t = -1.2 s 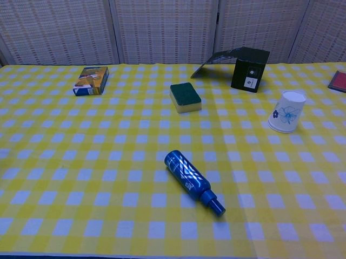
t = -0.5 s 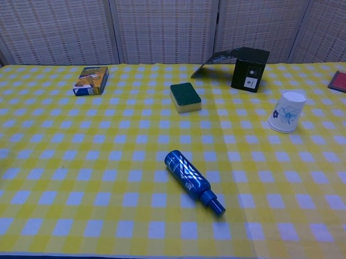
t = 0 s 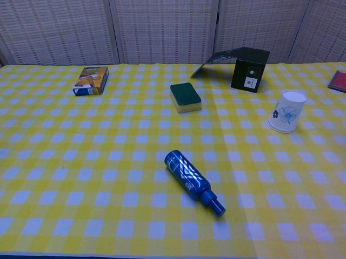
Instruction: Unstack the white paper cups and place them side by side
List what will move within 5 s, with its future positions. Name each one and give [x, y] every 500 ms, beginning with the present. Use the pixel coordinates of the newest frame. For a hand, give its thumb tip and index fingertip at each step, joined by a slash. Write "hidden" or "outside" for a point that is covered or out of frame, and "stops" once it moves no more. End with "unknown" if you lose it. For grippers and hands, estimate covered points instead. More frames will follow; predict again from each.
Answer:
white paper cup with blue flowers: [287, 111] [287, 111] [287, 111] [287, 111] [287, 111] [287, 111] [287, 110] [289, 100] [292, 81] [284, 69] [245, 89]
white paper cup with blue flowers: [286, 113] [286, 113] [286, 113] [286, 113] [286, 113] [286, 113] [286, 112] [285, 106] [282, 104] [277, 112] [277, 112]
five-fingered robot hand: outside [341, 92]/[312, 61] [324, 101]/[298, 72] [314, 104]/[292, 78] [307, 106]/[287, 86] [302, 106]/[286, 90] [299, 104]/[286, 91] [302, 94]/[289, 81] [307, 74]/[294, 59] [300, 62]/[287, 46] [257, 83]/[246, 69]

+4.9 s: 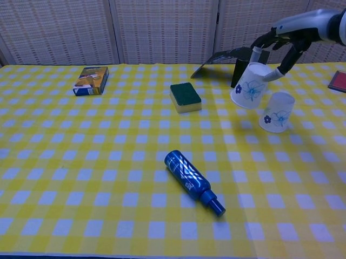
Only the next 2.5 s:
white paper cup with blue flowers: [251, 86] [232, 103] [229, 111] stops
five-fingered robot hand: [263, 79]/[252, 64] [241, 96]/[232, 83] [237, 104]/[224, 83] [265, 79]/[256, 52] [310, 37]/[313, 9] outside

